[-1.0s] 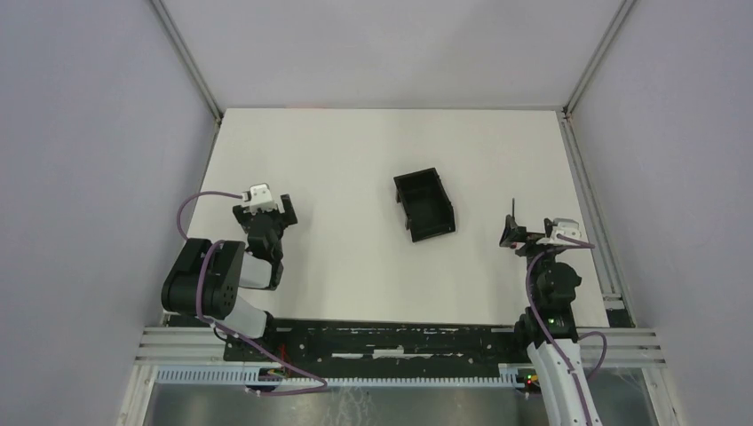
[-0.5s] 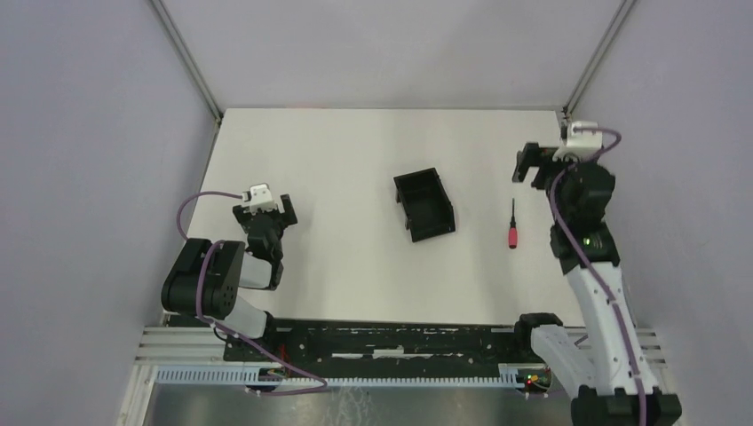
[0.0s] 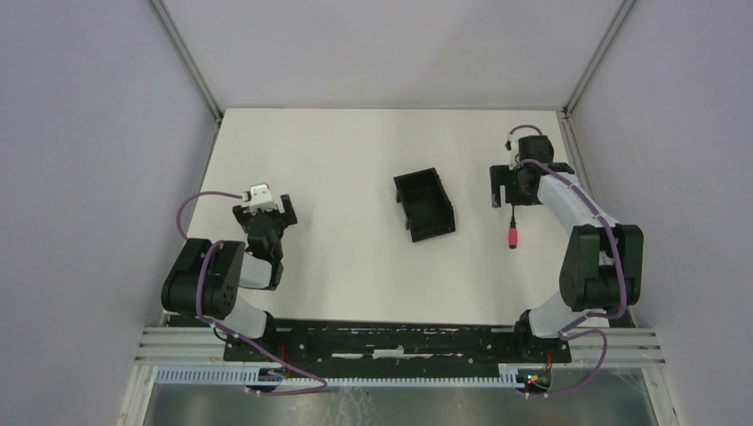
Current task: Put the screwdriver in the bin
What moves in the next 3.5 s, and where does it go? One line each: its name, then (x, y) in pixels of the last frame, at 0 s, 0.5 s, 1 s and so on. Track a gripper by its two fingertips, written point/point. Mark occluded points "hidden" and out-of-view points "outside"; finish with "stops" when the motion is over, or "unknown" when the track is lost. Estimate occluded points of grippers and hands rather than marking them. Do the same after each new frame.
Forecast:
red-handled screwdriver: (513, 224) (513, 224) (506, 168) (427, 175) (425, 200) (425, 209) stops
right gripper: (495, 204)/(528, 202) (509, 226)/(519, 225) (503, 172)/(511, 170) (426, 181)/(435, 178) (423, 201)/(431, 198) (423, 192)/(440, 190) (451, 195)/(479, 197) (481, 236)/(528, 239)

